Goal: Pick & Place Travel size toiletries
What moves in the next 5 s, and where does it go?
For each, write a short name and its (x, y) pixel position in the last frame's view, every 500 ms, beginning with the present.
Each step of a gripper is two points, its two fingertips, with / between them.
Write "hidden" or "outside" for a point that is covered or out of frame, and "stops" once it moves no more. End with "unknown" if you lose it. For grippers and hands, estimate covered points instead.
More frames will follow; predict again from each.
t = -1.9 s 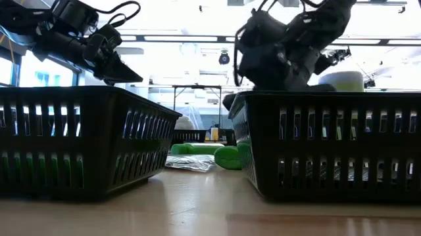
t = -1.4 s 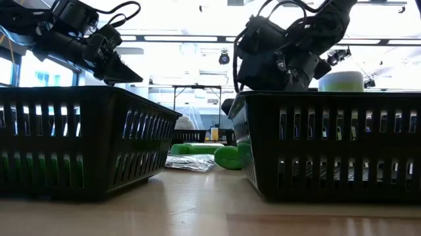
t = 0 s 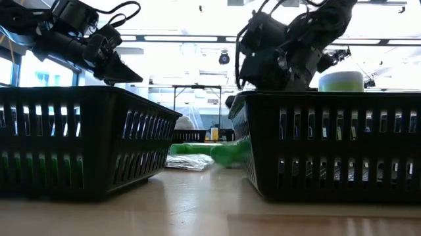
green travel bottle: (241, 152) (227, 102) (209, 72) (206, 68) (207, 68) (198, 43) (197, 39) (198, 42) stops
robot's left gripper: (143, 79)/(143, 79) (143, 79)/(143, 79) (143, 78)/(143, 78) (144, 77)/(144, 76) (157, 72)/(155, 60) (171, 60)/(169, 54) (189, 43)/(185, 38) (196, 38)/(192, 32) (197, 38)/(193, 32) (196, 38)/(194, 34) (197, 41)/(193, 36)
robot's right gripper: (257, 157)/(239, 152) (240, 110)/(229, 107) (216, 75)/(213, 76) (211, 75)/(214, 75) (211, 74)/(214, 73) (201, 49)/(204, 51) (200, 46)/(203, 48) (201, 50)/(203, 52) stops

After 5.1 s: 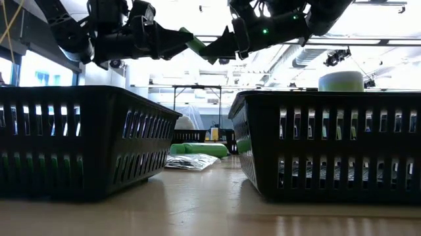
green travel bottle: (197, 45) (197, 46) (197, 46) (197, 46) (198, 47) (198, 46) (199, 43) (199, 43) (199, 46) (190, 37) (144, 33)
robot's left gripper: (197, 41)/(193, 36) (197, 42)/(194, 37) (197, 42)/(194, 37) (197, 42)/(194, 38) (197, 43)/(194, 39) (197, 43)/(194, 38) (196, 42)/(194, 38) (197, 43)/(194, 38) (197, 47)/(194, 37) (193, 41)/(185, 20) (148, 50)/(141, 14)
robot's right gripper: (201, 52)/(204, 54) (201, 52)/(204, 54) (201, 52)/(204, 54) (201, 52)/(204, 54) (200, 51)/(205, 53) (213, 47)/(216, 48) (218, 54)/(221, 54) (235, 82)/(237, 77) (244, 92)/(245, 92) (244, 89)/(243, 90) (243, 83)/(242, 85)

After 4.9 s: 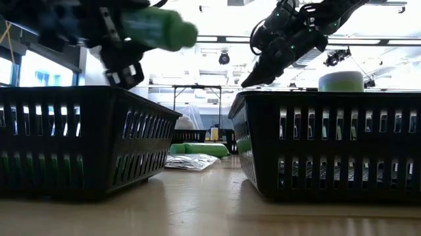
green travel bottle: (157, 29) (94, 49) (78, 62) (61, 80) (41, 123) stops
robot's left gripper: (158, 39)/(150, 4) (102, 53)/(98, 10) (88, 61)/(87, 23) (86, 71)/(86, 17) (106, 75)/(103, 23) (171, 89)/(172, 77) (189, 88)/(190, 87) (207, 68)/(207, 68) (183, 99)/(183, 99) (183, 96)/(183, 96) (191, 88)/(191, 88)
robot's right gripper: (243, 84)/(242, 86) (243, 83)/(242, 84) (243, 82)/(242, 83) (243, 82)/(242, 83) (243, 82)/(242, 83) (243, 81)/(241, 83) (241, 80)/(240, 81) (237, 74)/(236, 76) (233, 68)/(232, 70) (234, 67)/(233, 68) (256, 82)/(256, 82)

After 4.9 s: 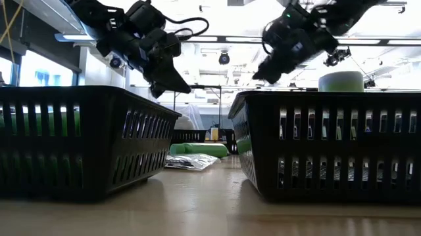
robot's left gripper: (189, 90)/(189, 90) (194, 84)/(194, 84) (193, 88)/(193, 88) (166, 93)/(166, 93) (161, 119)/(161, 119) (158, 126)/(163, 123) (169, 124)/(177, 113) (169, 123)/(183, 112) (170, 123)/(182, 114) (166, 123)/(184, 111) (163, 144)/(179, 139)
robot's right gripper: (252, 78)/(252, 78) (269, 66)/(269, 66) (277, 56)/(277, 56) (277, 57)/(277, 57) (277, 58)/(277, 58) (277, 59)/(277, 59) (277, 61)/(277, 61) (278, 62)/(278, 62) (277, 60)/(277, 60) (276, 57)/(276, 57) (276, 56)/(276, 56)

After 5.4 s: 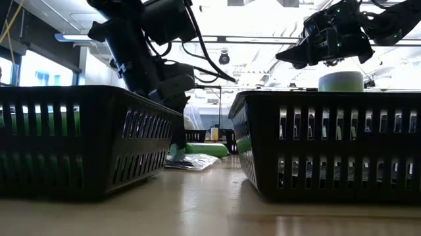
shiny plastic pouch: (188, 162) (188, 162) (188, 162) (188, 162) (188, 162) (188, 162) (188, 162) (188, 162) (188, 162) (189, 157) (190, 148)
robot's left gripper: (166, 144)/(182, 143) (168, 143)/(184, 143) (171, 142)/(185, 142) (172, 147)/(187, 146) (183, 141)/(200, 137) (188, 115)/(205, 109) (183, 120)/(202, 122) (180, 122)/(201, 124) (155, 136)/(173, 142) (164, 150)/(182, 153) (172, 159)/(190, 160)

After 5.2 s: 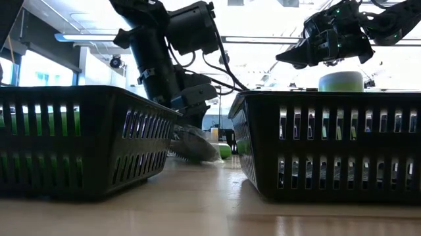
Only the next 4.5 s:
green travel bottle: (202, 151) (202, 151) (202, 151) (203, 151) (203, 151) (203, 151) (204, 150) (204, 147) (204, 126) (201, 101)
shiny plastic pouch: (191, 144) (189, 156) (188, 161) stops
robot's left gripper: (173, 157)/(191, 158) (176, 142)/(194, 143) (180, 145)/(198, 147) (187, 149)/(206, 149) (186, 150)/(205, 152) (186, 155)/(205, 157) (189, 157)/(201, 158) (196, 151)/(207, 151) (200, 125)/(211, 123) (194, 96)/(201, 92)

